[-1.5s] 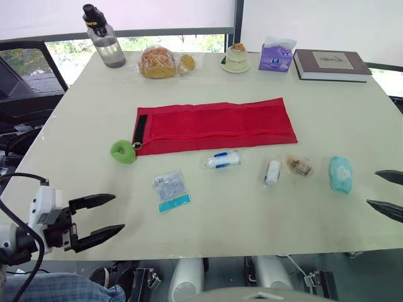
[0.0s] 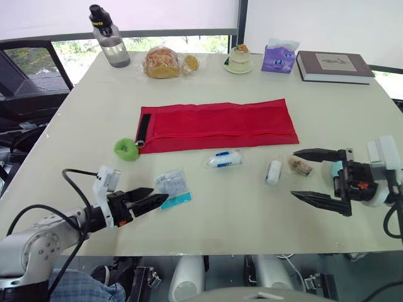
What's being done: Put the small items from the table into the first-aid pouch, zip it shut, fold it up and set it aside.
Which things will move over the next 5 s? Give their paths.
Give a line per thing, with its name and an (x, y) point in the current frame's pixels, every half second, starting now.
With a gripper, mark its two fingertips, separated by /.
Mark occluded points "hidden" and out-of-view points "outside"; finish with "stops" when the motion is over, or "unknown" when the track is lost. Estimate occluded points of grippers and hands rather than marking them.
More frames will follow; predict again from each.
clear packet with teal header: (173, 189) (179, 188) (186, 187) (189, 185) (190, 182) (194, 175) (210, 152) (222, 136) (229, 129) (235, 124) (240, 126)
left gripper: (154, 189)/(169, 195) (163, 188)/(172, 192) (173, 187)/(176, 189) (179, 183)/(180, 185) (183, 177)/(184, 180) (190, 168)/(191, 171) (205, 146)/(205, 148) (216, 129)/(217, 131) (223, 123)/(224, 125) (230, 117)/(230, 120) (234, 118)/(234, 120)
right gripper: (293, 154)/(290, 192) (289, 152)/(285, 189) (285, 150)/(280, 187) (284, 149)/(278, 185) (284, 148)/(277, 184) (284, 146)/(276, 181) (284, 137)/(272, 166) (275, 130)/(263, 151) (256, 126)/(249, 137) (238, 123)/(237, 126) (233, 126)/(231, 128)

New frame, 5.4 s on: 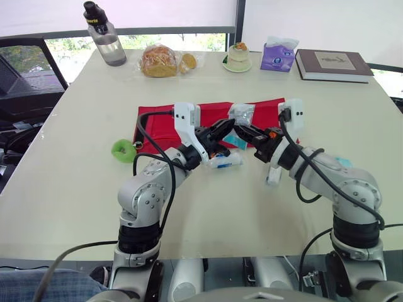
red first-aid pouch: (215, 126) (215, 126) (214, 126) (215, 125) (216, 124) (235, 123) (260, 122) (266, 121) (261, 118) (259, 117) (257, 115)
clear packet with teal header: (239, 126) (249, 126) (254, 131) (253, 137) (252, 142) (243, 140) (232, 135) (224, 136) (223, 132) (220, 132) (217, 135)
left gripper: (234, 118)/(235, 121) (197, 115)/(214, 119) (161, 118)/(183, 134) (151, 126)/(166, 142) (157, 133)/(162, 138) (178, 132)/(181, 135) (204, 130)/(207, 132) (214, 124)/(216, 127) stops
right gripper: (234, 125)/(233, 127) (244, 125)/(242, 127) (247, 130)/(246, 132) (247, 136)/(246, 138) (246, 140)/(245, 142) (237, 137)/(236, 139) (227, 132)/(226, 134) (219, 133)/(218, 134) (219, 127)/(218, 129) (217, 128)/(215, 130) (213, 131)/(211, 133)

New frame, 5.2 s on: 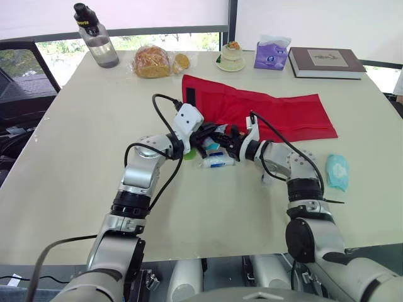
red first-aid pouch: (257, 115) (252, 112) (248, 109) (244, 107) (245, 107) (246, 111) (240, 112) (239, 112) stops
left gripper: (215, 123)/(217, 126) (214, 125)/(216, 128) (214, 127)/(216, 130) (214, 129)/(216, 131) (216, 129)/(218, 131) (216, 133)/(218, 135) (210, 132)/(212, 134) (208, 131)/(210, 134) (208, 131)/(210, 134) (207, 131)/(208, 133) (204, 129)/(206, 132)
right gripper: (212, 133)/(210, 135) (214, 130)/(212, 132) (216, 128)/(214, 130) (218, 126)/(217, 128) (221, 126)/(219, 128) (220, 130)/(218, 132) (214, 128)/(212, 130) (212, 127)/(210, 130) (212, 128)/(210, 130) (213, 129)/(211, 131) (216, 130)/(214, 133)

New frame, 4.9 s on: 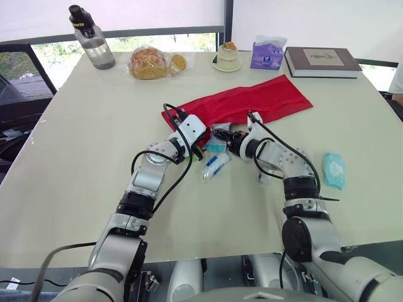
red first-aid pouch: (237, 111) (236, 111) (235, 112) (235, 112) (235, 112) (239, 113) (244, 115) (244, 116) (245, 115) (243, 115) (241, 117)
clear packet with teal header: (218, 137) (218, 138) (216, 138) (217, 136) (214, 136) (212, 134) (212, 130) (210, 129) (209, 128) (203, 127) (196, 128)
left gripper: (204, 130)/(206, 132) (203, 128)/(205, 130) (205, 131)/(207, 133) (208, 131)/(210, 134) (209, 131)/(211, 133) (212, 131)/(214, 133) (215, 131)/(217, 133) (213, 130)/(215, 133) (212, 128)/(214, 131) (208, 128)/(210, 131) (201, 128)/(203, 131)
right gripper: (214, 130)/(212, 132) (222, 133)/(220, 135) (220, 130)/(218, 133) (219, 128)/(217, 130) (215, 128)/(213, 130) (215, 128)/(213, 130) (217, 127)/(215, 130) (215, 128)/(213, 131) (215, 126)/(213, 129) (216, 125)/(214, 128) (219, 127)/(216, 129)

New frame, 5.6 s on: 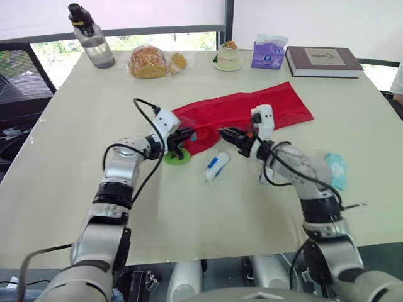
red first-aid pouch: (238, 118) (220, 121) (217, 121) (217, 121) (219, 121) (220, 121) (221, 124) (218, 127) stops
clear packet with teal header: (188, 128) (165, 127) (161, 126) hidden hidden hidden hidden (163, 126) stops
bandage roll with blue label: (217, 166) (217, 165) (219, 165) (220, 165) (221, 165) (222, 165) (221, 165) (221, 164) (222, 164) (221, 167) (217, 175)
left gripper: (193, 129)/(195, 131) (169, 128)/(171, 131) (173, 115)/(181, 131) (199, 108)/(210, 129) (208, 116)/(216, 127) (214, 122)/(217, 124) (216, 126)/(217, 128) (212, 129)/(214, 132) (211, 130)/(213, 133) stops
right gripper: (222, 128)/(219, 130) (263, 132)/(249, 150) (284, 133)/(268, 155) (287, 129)/(268, 150) (291, 129)/(271, 150) (299, 129)/(277, 151) (301, 133)/(282, 159) (278, 139)/(267, 168) (242, 141)/(243, 170) (226, 145)/(230, 168) (226, 159)/(231, 173)

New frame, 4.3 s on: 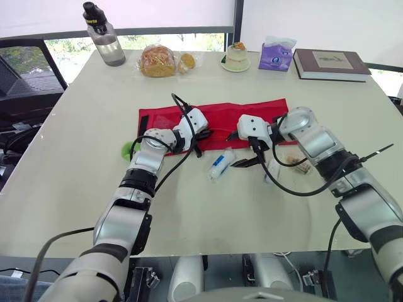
red first-aid pouch: (218, 128) (217, 128) (217, 129) (218, 130) (219, 131) (219, 131) (220, 132) (225, 133) (231, 134) (233, 136) (234, 137)
clear packet with teal header: (163, 126) (163, 127) (163, 128) (164, 129) (165, 129) (165, 129) (166, 130) (172, 133) (178, 135) hidden hidden
bandage roll with blue label: (222, 164) (219, 172) (222, 177) (230, 181) (232, 182) (233, 183) (234, 181) (245, 162) (256, 144) (246, 142) (239, 141)
left gripper: (211, 130)/(213, 133) (211, 132)/(213, 134) (212, 134)/(214, 135) (213, 135)/(215, 137) (214, 136)/(216, 138) (214, 136)/(216, 138) (215, 136)/(217, 138) (224, 136)/(226, 138) (232, 135)/(234, 138) (236, 135)/(238, 138) (239, 135)/(241, 138)
right gripper: (226, 140)/(230, 165) (226, 154)/(231, 171) (235, 163)/(240, 182) (251, 170)/(255, 196) (250, 173)/(253, 194) (244, 175)/(246, 187) (242, 175)/(243, 182) (249, 157)/(250, 166) (255, 140)/(258, 149) (244, 137)/(246, 148) (247, 132)/(242, 149)

